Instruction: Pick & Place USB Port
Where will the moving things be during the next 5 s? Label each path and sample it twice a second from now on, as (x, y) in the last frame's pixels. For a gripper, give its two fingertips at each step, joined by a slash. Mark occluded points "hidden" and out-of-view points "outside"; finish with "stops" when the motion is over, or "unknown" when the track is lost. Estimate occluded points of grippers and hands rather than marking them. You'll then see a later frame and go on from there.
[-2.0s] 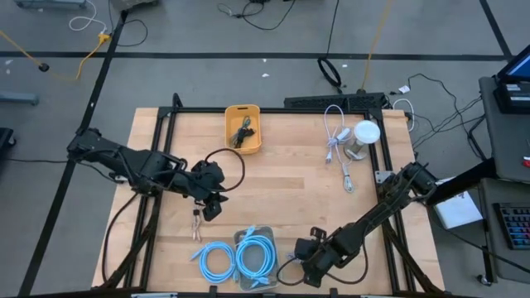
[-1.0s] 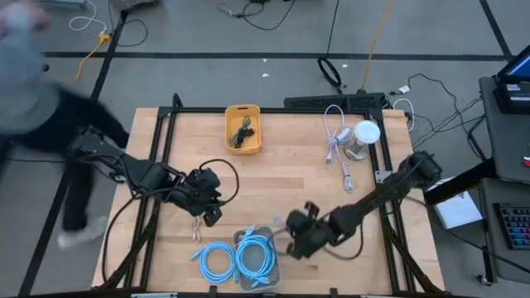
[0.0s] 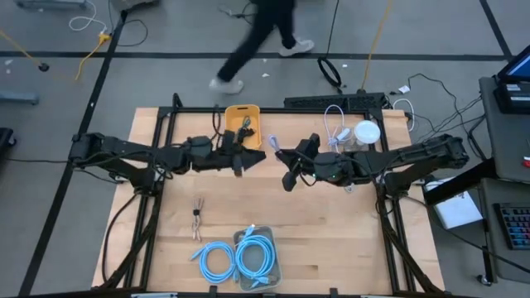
small lavender cable bundle: (275, 146) (276, 144) (276, 143) (274, 143) (264, 134) (249, 132) (240, 134) (246, 134) stops
robot's left gripper: (265, 154)/(266, 157) (273, 140)/(275, 148) (276, 139)/(277, 146) (277, 144)/(278, 149) (269, 132)/(270, 133) (252, 119)/(252, 119) (241, 127)/(241, 128) (237, 127)/(243, 128) (233, 134)/(240, 137) (190, 183)/(196, 187) (188, 215)/(199, 219)
robot's right gripper: (276, 152)/(277, 151) (276, 153)/(276, 152) (276, 150)/(276, 149) (275, 149)/(275, 149) (267, 162)/(269, 157) (265, 173)/(267, 162) (265, 172)/(267, 161) (266, 173)/(268, 162) (268, 177)/(272, 167) (275, 182)/(279, 173) (274, 186)/(278, 177)

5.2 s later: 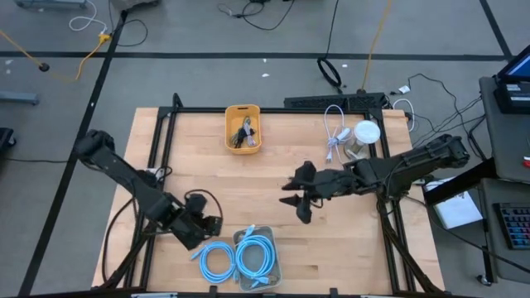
pale pink cable bundle: hidden hidden hidden hidden (232, 154) (234, 132) stops
robot's left gripper: (205, 225)/(215, 227) (199, 228)/(210, 228) (188, 222)/(200, 223) (204, 212)/(205, 212) (233, 156)/(233, 156) (236, 135)/(237, 135) (241, 136)/(241, 136) (234, 134)/(240, 135) (241, 104)/(248, 106) (228, 175)/(231, 180) (220, 243)/(224, 249)
robot's right gripper: (278, 198)/(280, 188) (290, 200)/(292, 190) (288, 202)/(289, 191) (286, 203)/(287, 192) (285, 200)/(287, 190) (285, 200)/(287, 190) (284, 197)/(286, 187) (283, 195)/(285, 186) (283, 197)/(286, 187) (283, 195)/(285, 185) (287, 166)/(289, 156)

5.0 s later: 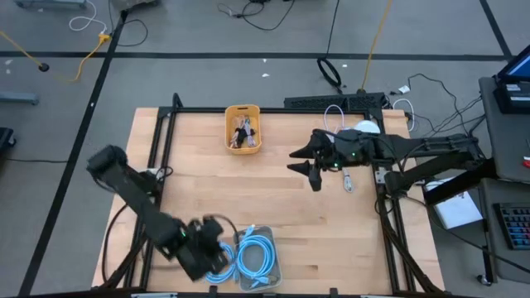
coiled blue cable: (216, 262) (216, 262) (218, 260) (219, 257) (219, 256) (219, 256) (213, 246) (212, 211) (230, 186) (246, 184) (257, 188)
robot's left gripper: (220, 243)/(224, 249) (194, 262)/(200, 269) (208, 257)/(208, 258) (197, 231)/(197, 231) (193, 238)/(202, 242) (199, 249)/(211, 254) (204, 245)/(206, 246) (183, 203)/(185, 203) (215, 176)/(217, 177) (235, 177)/(237, 178) (242, 174)/(243, 175)
robot's right gripper: (287, 166)/(289, 156) (289, 175)/(290, 165) (290, 180)/(290, 170) (290, 184)/(291, 173) (291, 185)/(291, 175) (290, 184)/(290, 174) (289, 184)/(290, 174) (285, 187)/(286, 177) (266, 193)/(267, 185) (263, 181)/(265, 175) (263, 180)/(264, 176)

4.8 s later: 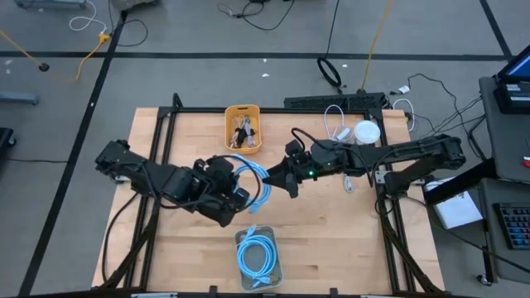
coiled blue cable: (250, 184) (268, 194) (287, 205) (303, 208) (302, 207) (296, 220) (294, 214) (292, 207) (296, 199) (299, 172) (276, 120)
robot's left gripper: (237, 174)/(239, 176) (239, 173)/(243, 176) (213, 166)/(219, 171) (243, 172)/(245, 180) (274, 189)/(272, 199) (289, 181)/(286, 192) (288, 189)/(285, 199) (285, 191)/(283, 201) (287, 194)/(287, 197) (277, 164)/(279, 166) (271, 127)/(273, 129)
robot's right gripper: (262, 179)/(264, 173) (263, 181)/(263, 180) (277, 193)/(277, 192) (306, 206)/(306, 205) (305, 202)/(305, 201) (297, 215)/(298, 214) (294, 211)/(295, 210) (292, 202)/(292, 201) (293, 202)/(294, 199) (301, 167)/(303, 163) (286, 155)/(287, 147)

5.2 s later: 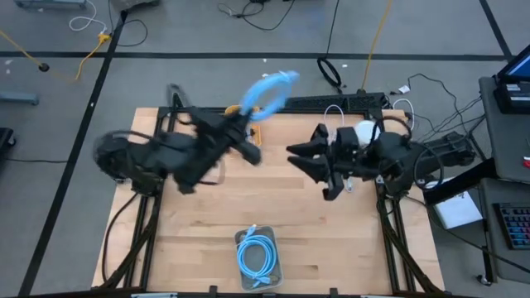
coiled blue cable: (266, 96) (265, 92) (281, 105) (296, 117) (296, 120) (291, 150) (294, 183) (294, 184) (293, 181) (293, 180) (284, 178)
robot's left gripper: (254, 107)/(257, 109) (249, 104)/(251, 106) (265, 114)/(267, 117) (274, 121)/(276, 123) (277, 126)/(279, 128) (240, 121)/(246, 134) (271, 166)/(273, 173) (278, 161)/(280, 170) (283, 168)/(285, 174) (284, 168)/(284, 170) (276, 167)/(276, 168)
robot's right gripper: (287, 159)/(286, 150) (314, 125)/(310, 120) (315, 129)/(311, 121) (313, 128)/(310, 121) (310, 127)/(309, 125) (309, 150)/(309, 149) (312, 178)/(312, 177) (312, 178)/(312, 177) (310, 175)/(310, 174) (310, 174)/(309, 173) (313, 171)/(311, 168)

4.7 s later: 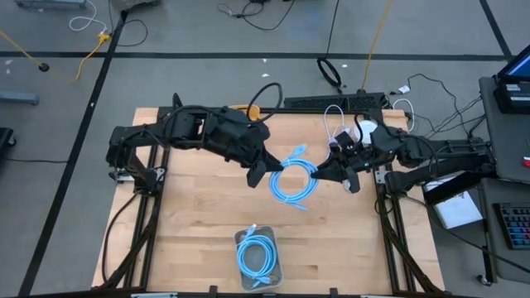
coiled blue cable: (293, 180) (279, 178) (258, 219) (259, 258) (258, 261) (256, 257) stops
robot's left gripper: (284, 167)/(284, 168) (265, 171)/(266, 171) (244, 208)/(244, 208) (250, 259)/(250, 259) (243, 254)/(243, 254) (245, 250)/(245, 250) (243, 249)/(244, 249) (246, 249)/(246, 249) (245, 248)/(247, 249) (243, 244)/(250, 249) (248, 242)/(255, 247)
robot's right gripper: (310, 173)/(309, 172) (325, 171)/(318, 166) (323, 166)/(319, 160) (318, 152)/(317, 146) (316, 156)/(316, 150) (313, 157)/(312, 151) stops

